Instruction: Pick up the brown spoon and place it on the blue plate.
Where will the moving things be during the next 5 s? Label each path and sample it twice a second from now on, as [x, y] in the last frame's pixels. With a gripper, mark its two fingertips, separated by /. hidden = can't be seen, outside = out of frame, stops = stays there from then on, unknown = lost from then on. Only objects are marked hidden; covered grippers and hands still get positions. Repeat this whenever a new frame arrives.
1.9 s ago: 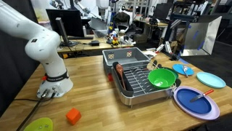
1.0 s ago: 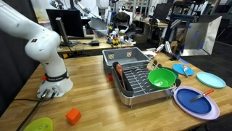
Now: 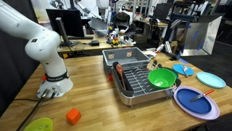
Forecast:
black robot gripper: outside [204, 23]/[211, 16] [200, 31]/[207, 22] [184, 41]/[192, 33] [164, 49]/[173, 41] [144, 58]/[155, 50] [134, 63]/[145, 56] [123, 68]/[133, 62] [120, 69]/[129, 64] [118, 70]/[127, 65] [117, 71]/[124, 67]

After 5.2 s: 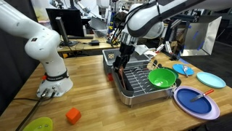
brown wooden spoon: [121, 76] [121, 76] [121, 76] [119, 75] [121, 68] [125, 59] [129, 50] [148, 52] [174, 59] [182, 65] [184, 71]
black robot gripper: [116, 72]/[124, 68] [115, 73]/[122, 68] [115, 72]/[120, 69] [114, 70]/[117, 68] [116, 62]/[119, 60] [121, 51]/[124, 50] [126, 40]/[129, 39] [145, 43]/[148, 43] [169, 52]/[172, 51] [177, 58]/[180, 57] [178, 63]/[181, 61]

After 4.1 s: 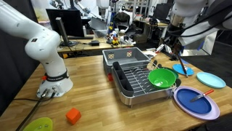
brown wooden spoon: [181, 61] [183, 67] [185, 72] [187, 78] [191, 84] [196, 90] [195, 94] [191, 96] [190, 96] [190, 96] [194, 96]
black robot gripper: [176, 54]/[179, 53] [177, 59]/[180, 58] [178, 64]/[181, 63] [180, 69]/[182, 67] [185, 73]/[187, 72] [190, 78]/[193, 77] [191, 82]/[194, 82] [188, 85]/[192, 84] [187, 85]/[191, 85] [188, 85]/[191, 85] [192, 85]/[195, 85]

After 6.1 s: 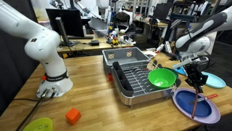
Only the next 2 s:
brown wooden spoon: [196, 100] [192, 101] [190, 103] [189, 108] [190, 106]
black robot gripper: [196, 92]/[200, 92] [192, 94]/[197, 95] [189, 95]/[195, 97] [189, 96]/[198, 94] [183, 89]/[195, 88]

